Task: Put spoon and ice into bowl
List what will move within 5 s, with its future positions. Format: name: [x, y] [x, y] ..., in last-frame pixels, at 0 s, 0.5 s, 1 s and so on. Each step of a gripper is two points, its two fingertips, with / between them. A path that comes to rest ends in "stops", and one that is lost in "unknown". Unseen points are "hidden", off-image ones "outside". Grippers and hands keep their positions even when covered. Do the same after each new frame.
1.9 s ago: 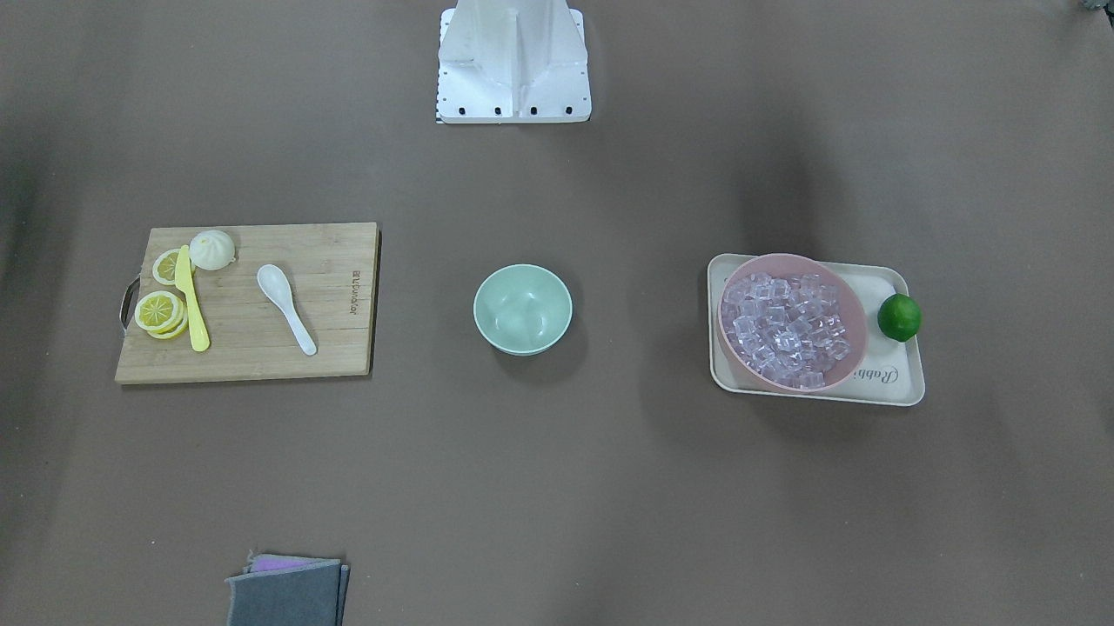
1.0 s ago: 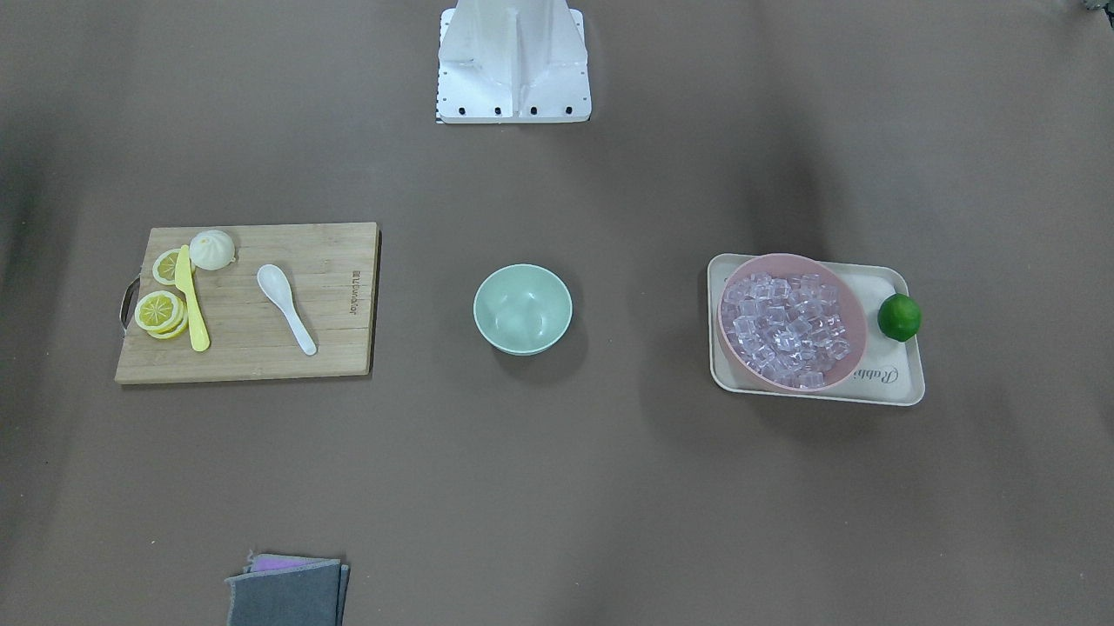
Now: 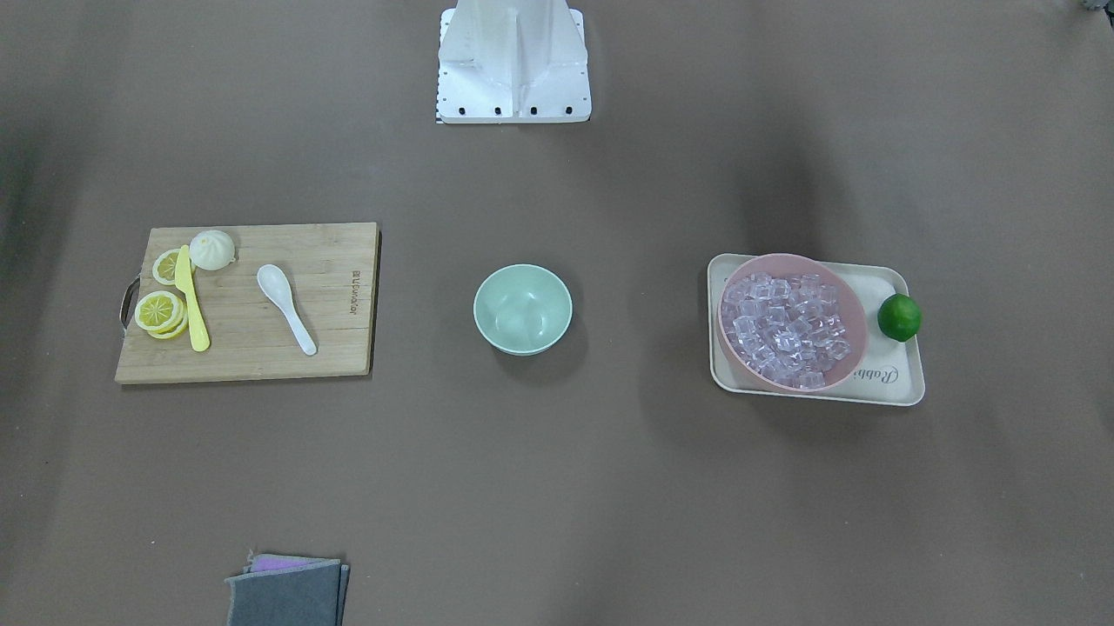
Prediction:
white ceramic spoon: [284, 304] [284, 304] [284, 304] [284, 304] [284, 304] [284, 304] [284, 304] [296, 305] [310, 307] [338, 305] [436, 295]
robot's left gripper: outside outside outside outside/[1052, 226] [994, 269]/[929, 262] [935, 279]/[869, 271] [926, 279]/[861, 271] [925, 277]/[859, 269] [924, 277]/[859, 269] [920, 280]/[855, 274] [885, 289]/[820, 283]
robot's right gripper: outside outside outside [12, 282]/outside [156, 289]/[88, 306] [298, 292]/[242, 309] [311, 307]/[273, 320] [317, 316]/[281, 329] [305, 320]/[294, 324] [348, 320]/[336, 323] [450, 311]/[439, 310]

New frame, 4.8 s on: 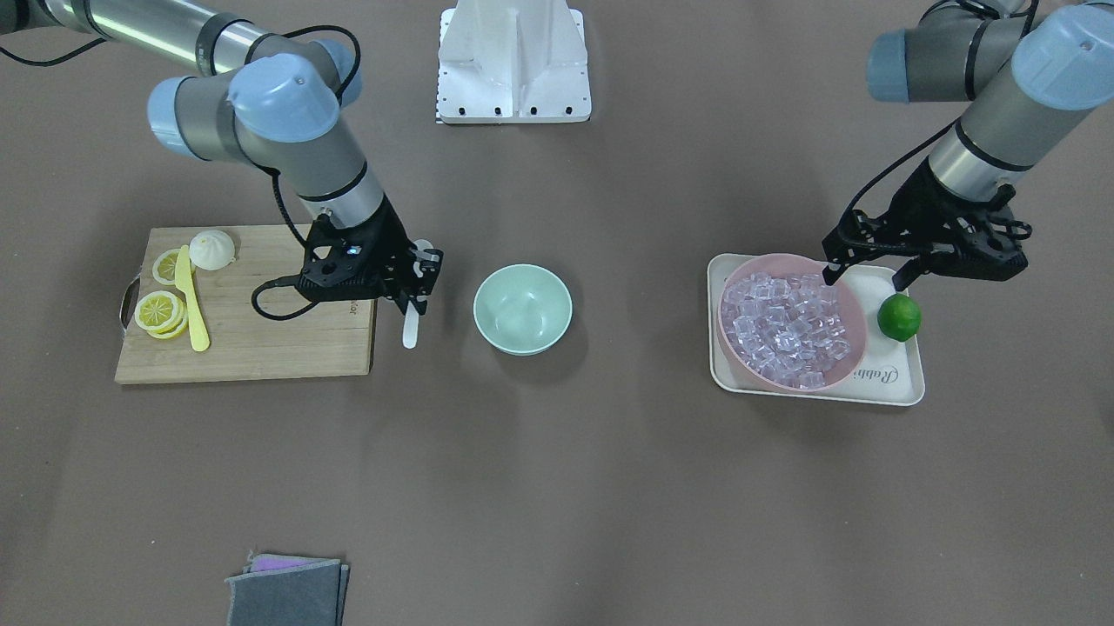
white ceramic spoon: [416, 290] [480, 305] [520, 320] [515, 330] stops
robot's left gripper: [895, 288]/[830, 282] [875, 291]/[811, 285] [873, 292]/[808, 286] [843, 292]/[781, 284] [832, 299]/[777, 288] [830, 323]/[778, 312] [822, 340]/[775, 330] [816, 344]/[770, 334] [811, 349]/[766, 339] [807, 350]/[765, 341] [792, 346]/[774, 342]
robot's right gripper: [421, 311]/[410, 312] [497, 320]/[488, 317] [518, 339]/[500, 331] [510, 342]/[455, 325] [454, 345]/[394, 333] [400, 342]/[339, 334] [347, 325]/[283, 321] [338, 321]/[274, 318] [333, 317]/[269, 314] stops

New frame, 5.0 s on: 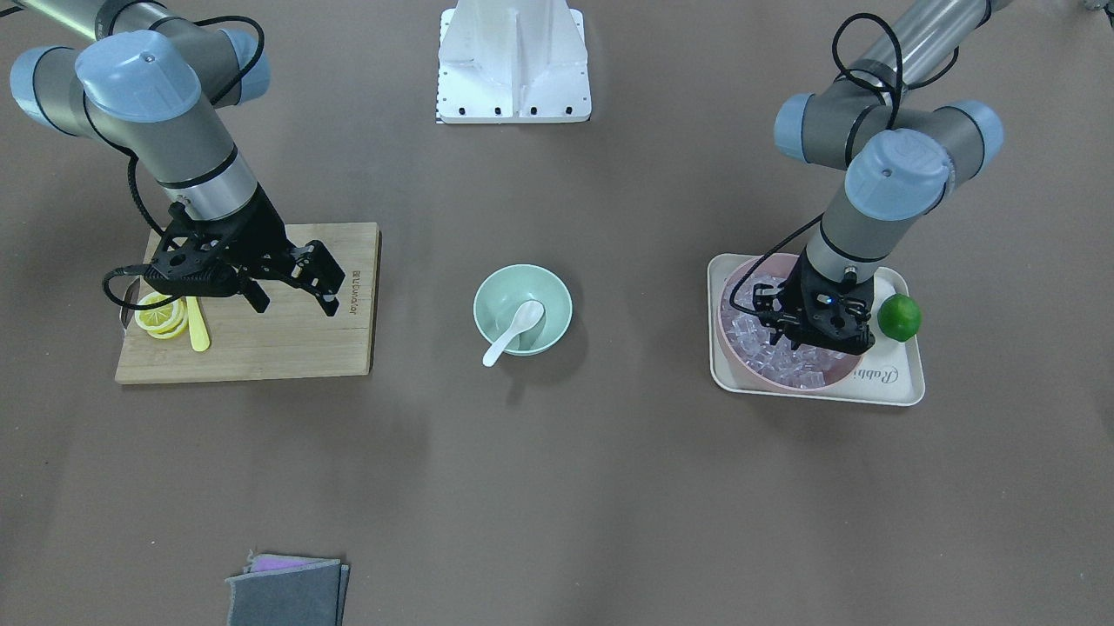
clear ice cube: [785, 341] [725, 323] [665, 304] [605, 286] [568, 289] [533, 294] stops
robot's left gripper: [792, 346]/[774, 342] [790, 336]/[773, 332] [741, 316]/[724, 311] [617, 291]/[601, 287] [538, 300]/[521, 296] [651, 310]/[599, 295] [925, 303]/[849, 280] [1104, 255]/[1025, 236] outside/[1060, 215] [1104, 228]/[1044, 215] outside/[1064, 220]
robot's right gripper: [333, 311]/[269, 309] [331, 310]/[267, 308] [297, 316]/[232, 313] [217, 324]/[147, 324] [135, 321]/[62, 324] [83, 315]/[6, 320] outside outside outside outside outside

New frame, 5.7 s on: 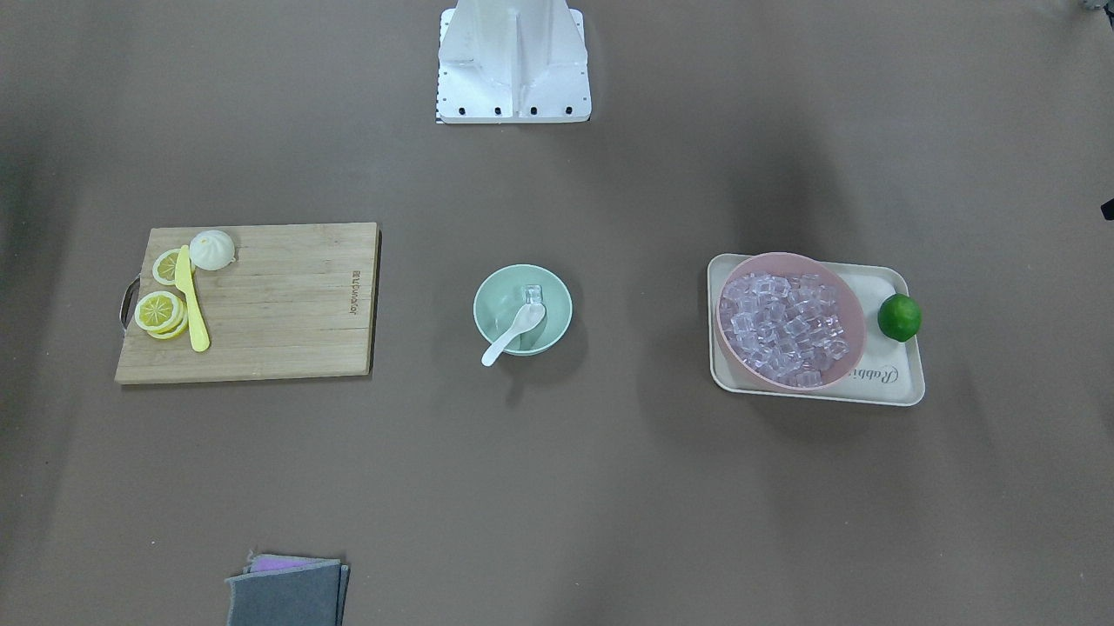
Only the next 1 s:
robot's left gripper: outside/[1108, 215] outside outside

